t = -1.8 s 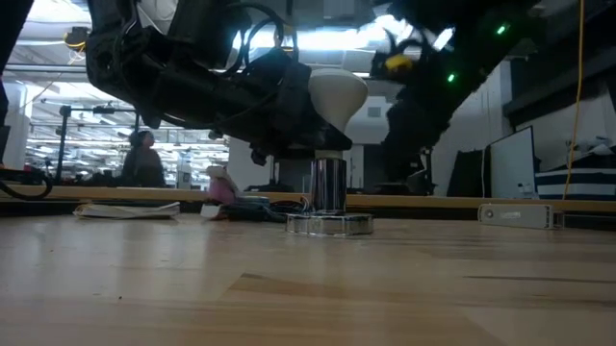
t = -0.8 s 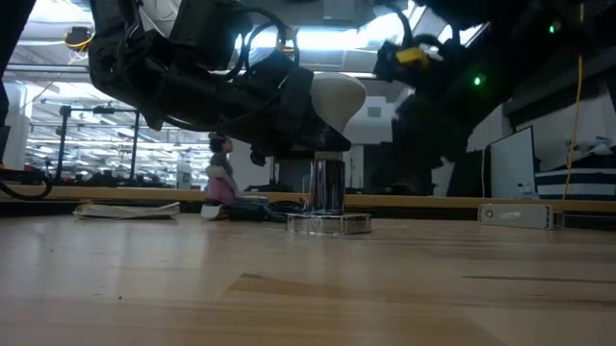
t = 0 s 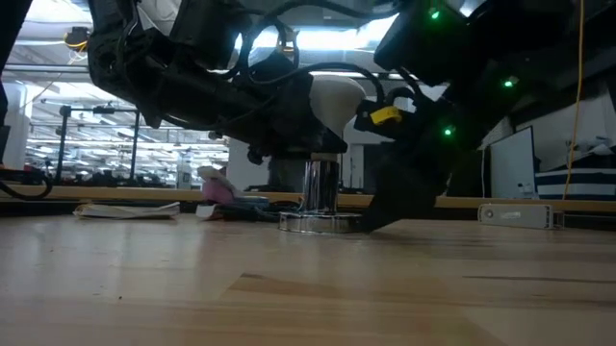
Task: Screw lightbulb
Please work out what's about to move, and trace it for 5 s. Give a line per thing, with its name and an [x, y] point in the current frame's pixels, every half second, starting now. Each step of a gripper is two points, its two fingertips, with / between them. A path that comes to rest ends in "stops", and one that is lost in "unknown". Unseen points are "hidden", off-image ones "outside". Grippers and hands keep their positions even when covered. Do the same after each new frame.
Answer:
black power cord with switch: [249, 210] [192, 213] [178, 212] [172, 212] [172, 212] [160, 213] [142, 214] [123, 215] stops
robot's right gripper: [359, 215]/[366, 210] [352, 210]/[359, 203] [382, 186]/[385, 179] [390, 164]/[394, 162] [361, 212]/[367, 208] [358, 219]/[366, 215] [362, 210]/[369, 204] [366, 201]/[371, 195] [380, 157]/[384, 155] [373, 179]/[378, 179] [366, 217]/[371, 213]

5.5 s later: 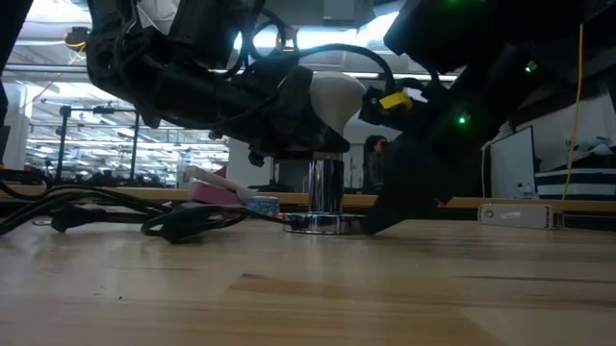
black power cord with switch: [123, 215] [129, 216] [159, 222] [165, 229] [168, 234] [169, 234] [169, 234] [170, 234] [170, 235] [176, 233] [257, 226]
robot's right gripper: [362, 215]/[368, 211] [361, 212]/[366, 206] [360, 202]/[365, 195] [361, 186]/[365, 179] [346, 139]/[350, 144] [304, 157]/[311, 164] [310, 170]/[317, 177] [322, 215]/[329, 218] [325, 210]/[333, 214] [308, 186]/[315, 190] [322, 217]/[329, 218]

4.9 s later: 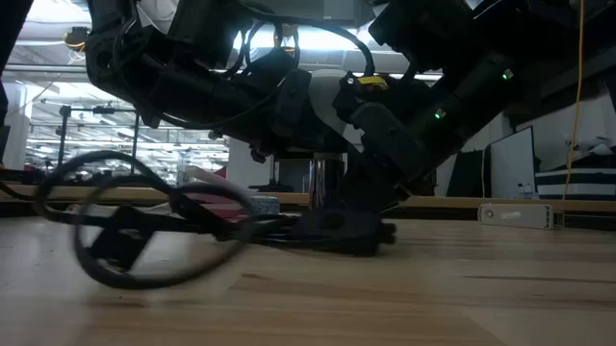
white light bulb: [335, 110] [334, 111] [330, 116] [326, 121] [324, 124] [323, 124] [321, 125] [318, 126] [311, 127] [307, 128] [304, 128]
chrome lamp socket base: [326, 203] [324, 203] [321, 202] [319, 202] [319, 202] [319, 202] [319, 202] [317, 202] [311, 202] [307, 202] [303, 202]
black power cord with switch: [200, 225] [486, 229] [452, 220] [419, 210] [388, 212] [374, 213] [372, 213] stops
robot's left gripper: [335, 160]/[344, 155] [335, 159]/[344, 155] [334, 159]/[343, 155] [331, 162]/[340, 158] [329, 163]/[339, 159] [328, 163]/[338, 160] [323, 170]/[337, 165] [323, 165]/[339, 162] [314, 166]/[332, 163] [303, 165]/[319, 173] [305, 159]/[323, 163]
robot's right gripper: [316, 212]/[323, 213] [345, 230]/[355, 231] [369, 218]/[377, 215] [367, 213]/[374, 208] [366, 209]/[371, 202] [367, 207]/[371, 199] [361, 166]/[364, 158] [367, 160]/[370, 152] [373, 164]/[375, 155] stops

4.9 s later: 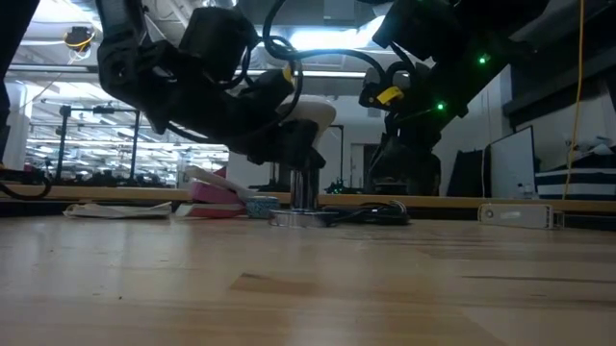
white light bulb: [305, 128] [298, 127] [292, 127] stops
robot's left gripper: [305, 156]/[324, 159] [287, 155]/[307, 163] [278, 171]/[300, 176] [273, 144]/[296, 141] [211, 23]/[232, 20] outside outside [185, 58]/[195, 30] [209, 128]/[227, 116] [269, 161]/[284, 156] [284, 156]/[295, 148]
robot's right gripper: [373, 163]/[376, 154] [374, 161]/[376, 152] [377, 163]/[379, 154] [378, 151]/[380, 142] [394, 51]/[398, 45] outside outside [322, 56]/[322, 57] [319, 151]/[318, 151] [352, 188]/[351, 185] [354, 188]/[354, 184]

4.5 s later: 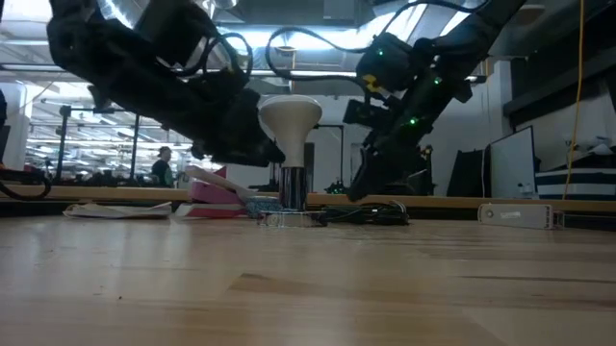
white light bulb: [292, 127] [291, 127] [290, 128] [291, 128] [299, 128] [309, 127] stops
chrome lamp socket base: [294, 202] [293, 202] [292, 202] [293, 202] [300, 202] [310, 202] [312, 202] [311, 202] [310, 201] [309, 198] [308, 196]
black power cord with switch: [367, 213] [367, 213] [367, 213] [367, 213] [371, 214] [377, 214] stops
robot's left gripper: [269, 161]/[284, 156] [284, 156]/[295, 148] [271, 166]/[281, 158] [274, 168]/[283, 153] [303, 157]/[314, 143] [320, 164]/[333, 154] [324, 156]/[337, 143] [313, 163]/[326, 151] [316, 159]/[325, 149] stops
robot's right gripper: [352, 188]/[351, 185] [354, 188]/[354, 184] [343, 179]/[344, 175] [329, 164]/[331, 161] [325, 159]/[327, 156] [325, 160]/[327, 157] [325, 160]/[327, 157] [325, 160]/[327, 157] [328, 162]/[330, 159] [346, 176]/[349, 172] [344, 218]/[348, 216]

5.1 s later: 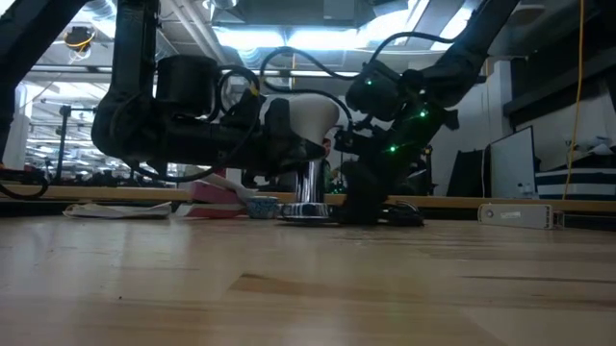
white light bulb: [311, 125] [315, 123] [319, 121] [323, 116] [325, 130] stops
chrome lamp socket base: [308, 195] [302, 193] [296, 191] [309, 187] [322, 202] [324, 202] [320, 202] [322, 202] stops
black power cord with switch: [382, 214] [379, 212] [384, 214] [403, 215] [419, 216] [421, 216] [421, 215] [428, 215] [429, 215] [432, 216] [434, 217]
robot's left gripper: [317, 159]/[324, 151] [317, 157]/[325, 150] [317, 158]/[324, 150] [326, 146]/[335, 140] [330, 169]/[339, 166] stops
robot's right gripper: [341, 218]/[346, 216] [324, 211]/[330, 213] [340, 174]/[347, 173] [347, 173]/[353, 170] [352, 173]/[358, 170] [354, 191]/[361, 190] [343, 219]/[353, 219] [355, 209]/[363, 207] [368, 188]/[376, 185] [350, 202]/[357, 199] [346, 202]/[354, 202]

